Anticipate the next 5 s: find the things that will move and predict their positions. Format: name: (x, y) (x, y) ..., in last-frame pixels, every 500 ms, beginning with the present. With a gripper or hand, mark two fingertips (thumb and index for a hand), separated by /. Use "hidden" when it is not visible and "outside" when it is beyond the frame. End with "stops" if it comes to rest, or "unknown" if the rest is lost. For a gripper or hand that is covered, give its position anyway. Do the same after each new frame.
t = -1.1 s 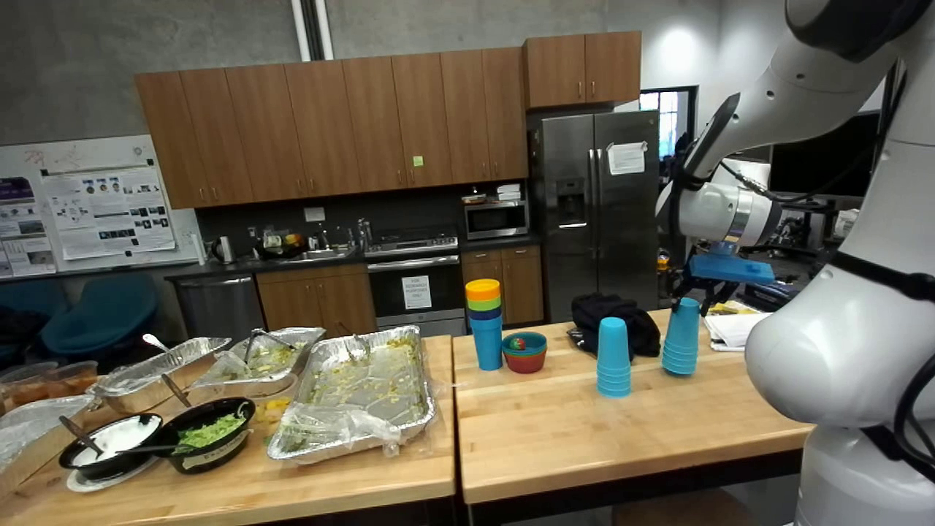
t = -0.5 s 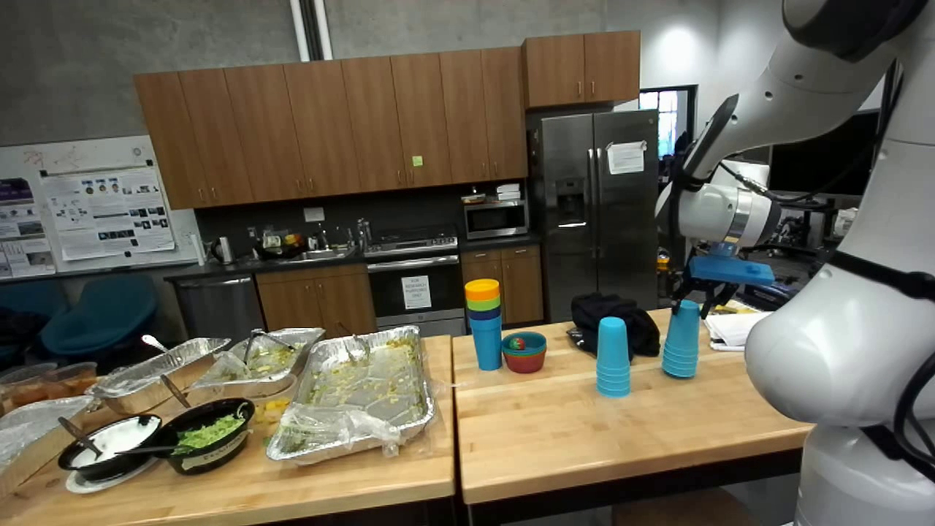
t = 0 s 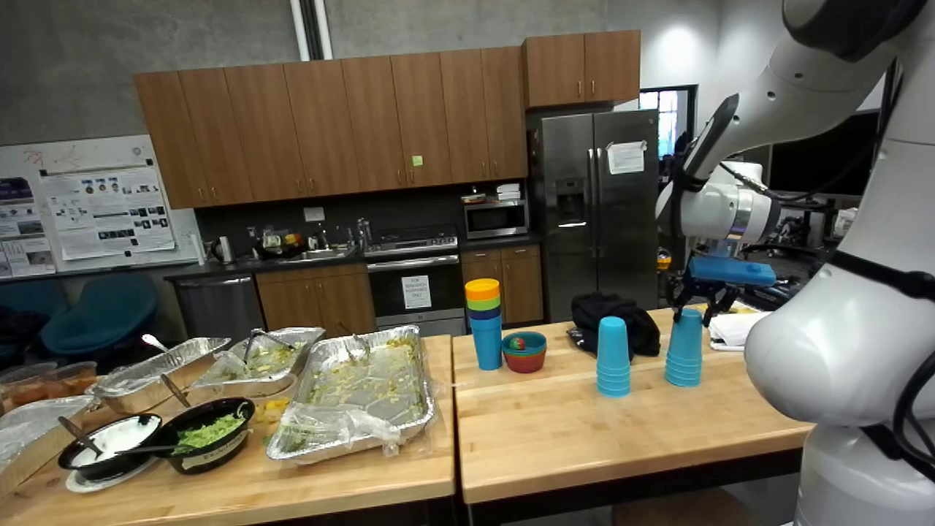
hand in image on the left: outside outside outside outside outside outside (110, 362)/(105, 373) outside (444, 316)/(440, 324) (566, 300)/(563, 307) (638, 286)/(636, 294)
hand in image on the right: outside outside outside outside outside (51, 324)/(53, 330) outside (305, 289)/(308, 295) outside outside outside
gripper: (704, 325)/(678, 322) (702, 324)/(677, 322) (705, 316)/(679, 315) (704, 323)/(679, 323) (710, 317)/(685, 316) (712, 318)/(686, 317) (713, 309)/(687, 308) (708, 315)/(683, 314) (710, 315)/(684, 314) (712, 301)/(686, 300) (695, 324)/(669, 321)

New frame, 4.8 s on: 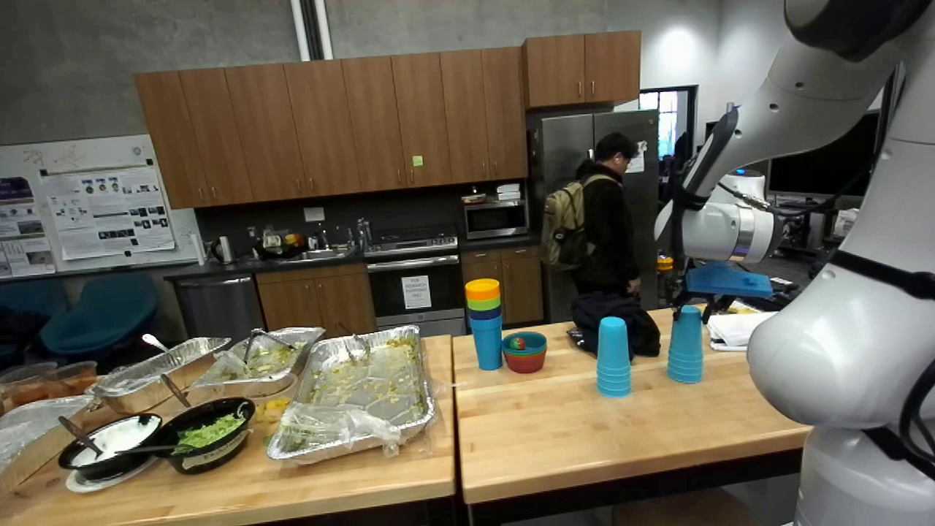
stack of blue cups: (685, 346) (678, 351) (690, 350) (688, 354) (688, 356) (700, 358) (695, 369) stops
gripper: (702, 322)/(676, 319) (697, 327)/(671, 323) (706, 324)/(680, 323) (702, 330)/(677, 328) (704, 329)/(678, 326) (719, 326)/(692, 326) (717, 339)/(689, 335) (720, 326)/(691, 322) (718, 319)/(690, 315) (711, 306)/(685, 302) (713, 311)/(686, 307)

